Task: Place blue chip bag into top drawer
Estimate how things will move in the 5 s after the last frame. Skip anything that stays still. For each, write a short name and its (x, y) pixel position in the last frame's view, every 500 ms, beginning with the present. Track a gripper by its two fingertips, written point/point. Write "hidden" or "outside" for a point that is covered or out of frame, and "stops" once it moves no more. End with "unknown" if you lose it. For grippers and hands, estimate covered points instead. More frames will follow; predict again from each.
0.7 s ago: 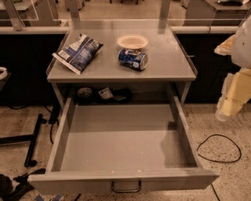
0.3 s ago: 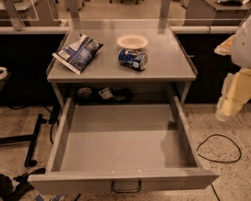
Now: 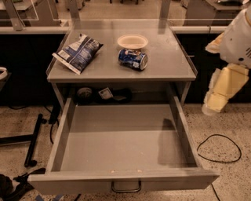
gripper with yellow fingers: (209, 111)/(207, 49) (165, 94)/(174, 37) (120, 72)/(138, 22) (95, 61)/(113, 17) (87, 57)/(103, 17) (87, 56)/(100, 21) (87, 51)/(98, 23) (82, 47)/(93, 25) (71, 51)/(81, 29) (65, 57)/(74, 34) (67, 59)/(73, 39)

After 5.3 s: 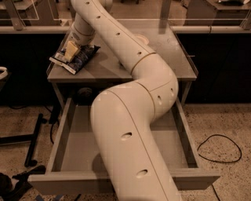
blue chip bag: (75, 56) (76, 53) (77, 50) (79, 41) (87, 53) (99, 74) (109, 99) (113, 117) (115, 134) (115, 141) (117, 140)
gripper with yellow fingers: (67, 60)/(72, 42) (69, 57)/(72, 44) (71, 53)/(72, 47) (73, 43)/(74, 38) (82, 55)/(83, 49) (94, 78)/(95, 72) (105, 103)/(105, 96) (110, 121)/(110, 114) (113, 137)/(112, 130) (113, 143)/(113, 136) (115, 143)/(115, 133)

